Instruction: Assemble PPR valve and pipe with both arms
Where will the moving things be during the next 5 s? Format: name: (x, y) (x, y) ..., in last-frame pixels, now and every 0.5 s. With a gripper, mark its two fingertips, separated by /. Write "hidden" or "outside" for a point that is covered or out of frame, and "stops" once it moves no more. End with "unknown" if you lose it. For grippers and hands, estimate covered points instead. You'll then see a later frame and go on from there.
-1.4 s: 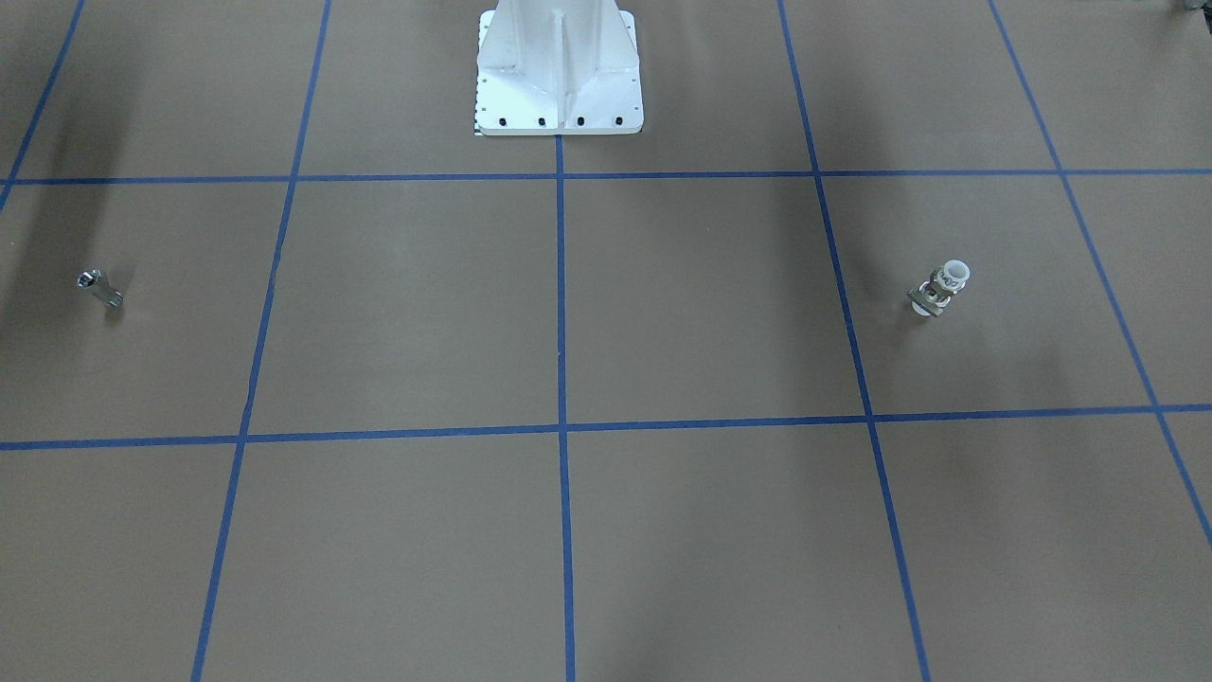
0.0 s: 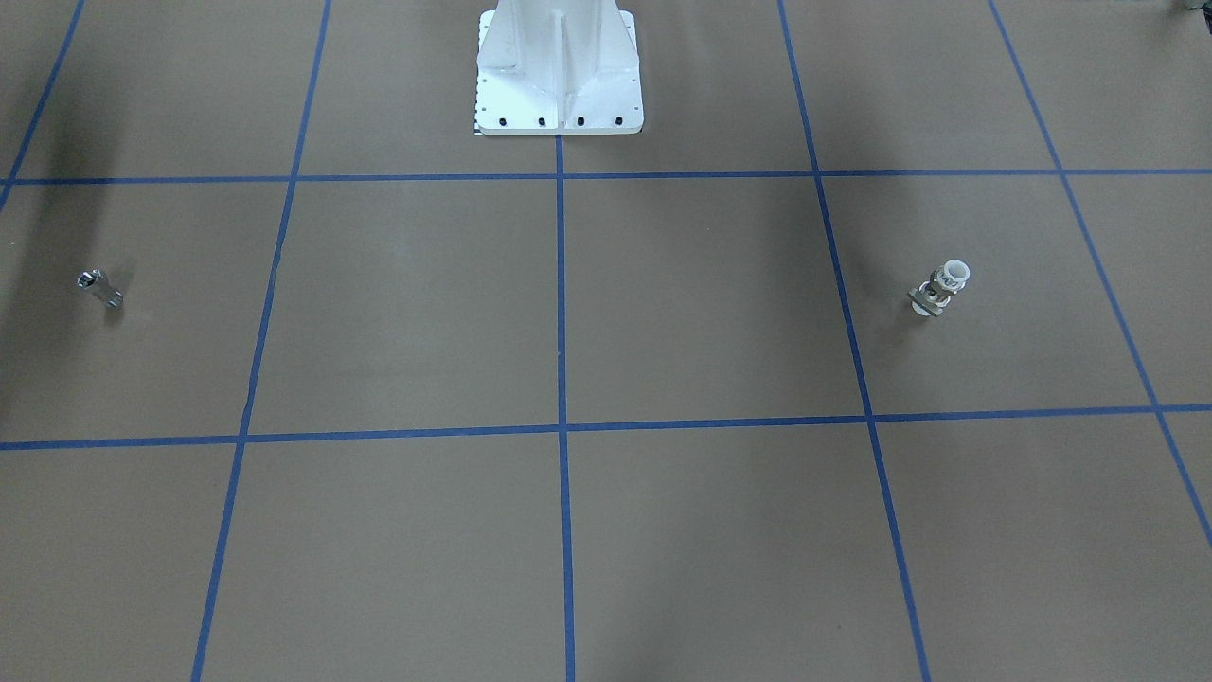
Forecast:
white PPR valve: (939, 288) (939, 288) (939, 288) (939, 288) (939, 288) (941, 289) (945, 291) (946, 283) (931, 269) (867, 277) (733, 286)
robot's left gripper: outside outside (1177, 226)/(1109, 193) (1036, 263)/(972, 236) (991, 302)/(930, 277) (969, 316)/(909, 293) (969, 313)/(912, 292) (951, 301)/(920, 290) (942, 277)/(911, 265) (884, 288)/(853, 282) (745, 287)/(714, 293)

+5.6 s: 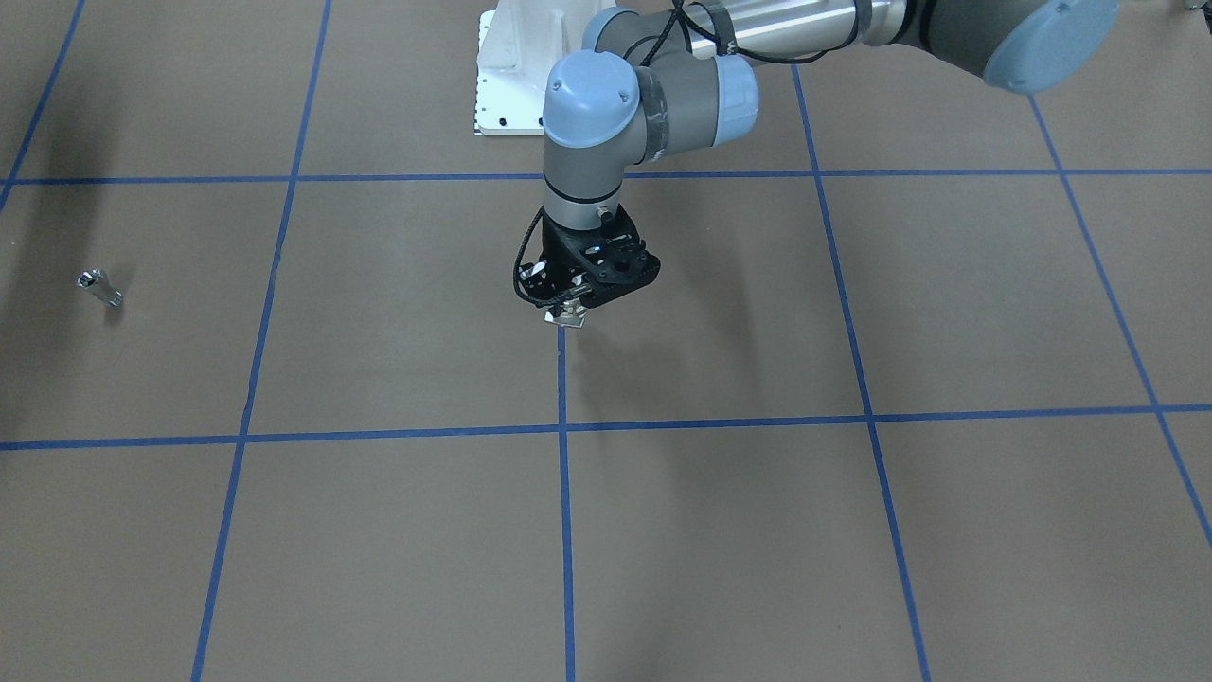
robot's left gripper: (583, 303)/(553, 316) (564, 307)/(534, 319) (565, 312)/(535, 323) (565, 314)/(535, 324) (567, 313)/(534, 323) (572, 306)/(523, 319) (576, 267)/(508, 278) (714, 216)/(641, 215) (967, 220)/(886, 204) (1180, 212)/(1093, 190) (1208, 211)/(1122, 190)
robot's right gripper: outside outside outside outside outside outside outside outside outside outside (78, 262)/(3, 288)

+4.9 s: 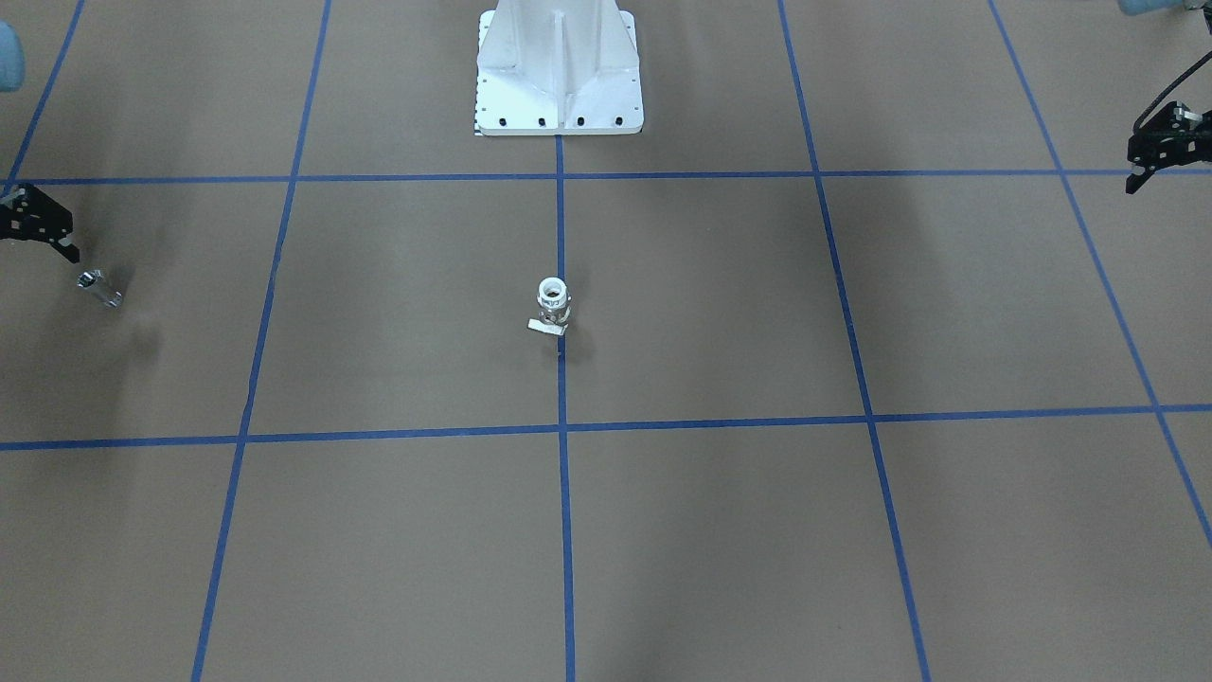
small metal pipe fitting: (100, 288) (100, 288) (100, 288) (101, 288) (111, 291) (168, 314) (244, 323) (380, 286) (512, 251) (527, 264) (543, 277)
robot's left gripper: (1208, 210)/(1122, 190) (1208, 211)/(1123, 191) (1208, 211)/(1122, 191) (1208, 211)/(1123, 191) (1208, 211)/(1123, 191) (1208, 212)/(1123, 192) outside/(1150, 183) outside/(1192, 170) stops
robot's right gripper: (72, 261)/outside (101, 269)/(32, 297) (120, 275)/(51, 302) (123, 285)/(77, 302) (114, 289)/(93, 297) (150, 308)/(128, 317) (255, 324)/(231, 331) (410, 274)/(385, 276) (524, 252)/(500, 251) (566, 275)/(543, 272) (563, 284)/(540, 280)

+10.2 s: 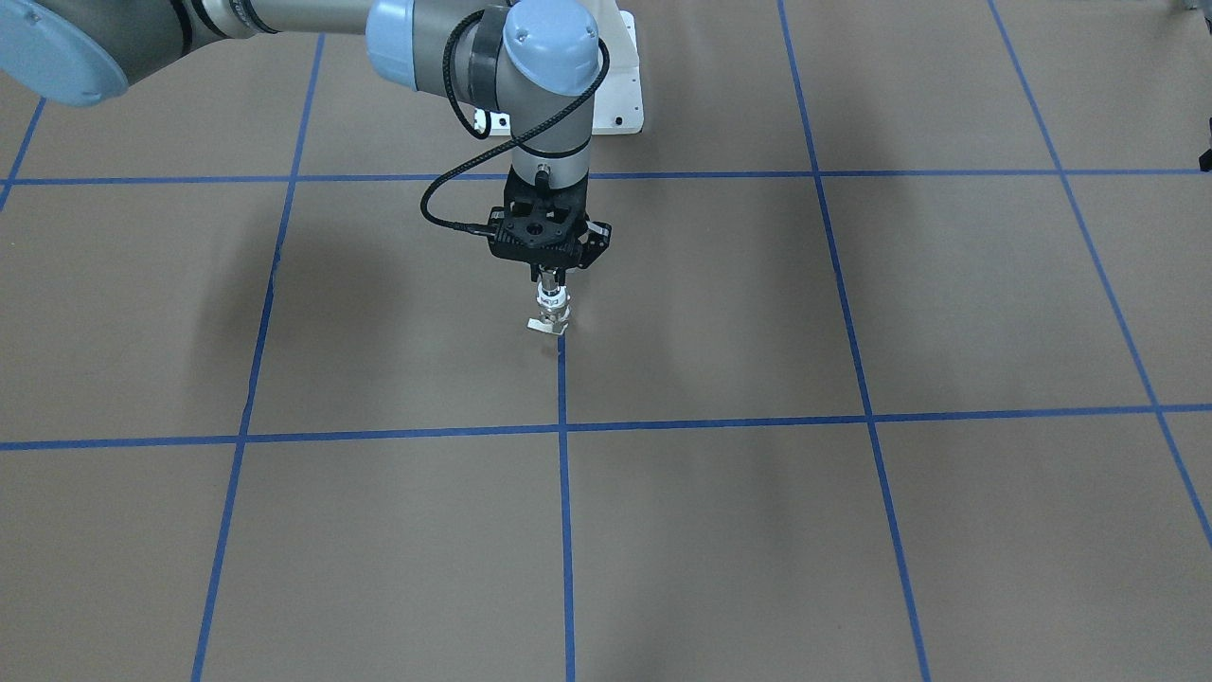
robot's left gripper: outside/(1192, 168) outside/(1192, 168) outside/(1192, 168) outside/(1192, 168) outside/(1192, 168) outside/(1192, 168) outside/(1192, 169) outside/(1194, 171) outside outside outside
robot's right gripper: (559, 285)/(537, 281) (559, 287)/(537, 283) (566, 296)/(543, 293) (565, 296)/(543, 293) (571, 297)/(536, 293) (590, 292)/(521, 285) (567, 294)/(491, 289) (390, 316)/(301, 320) (145, 336)/(39, 353) outside outside

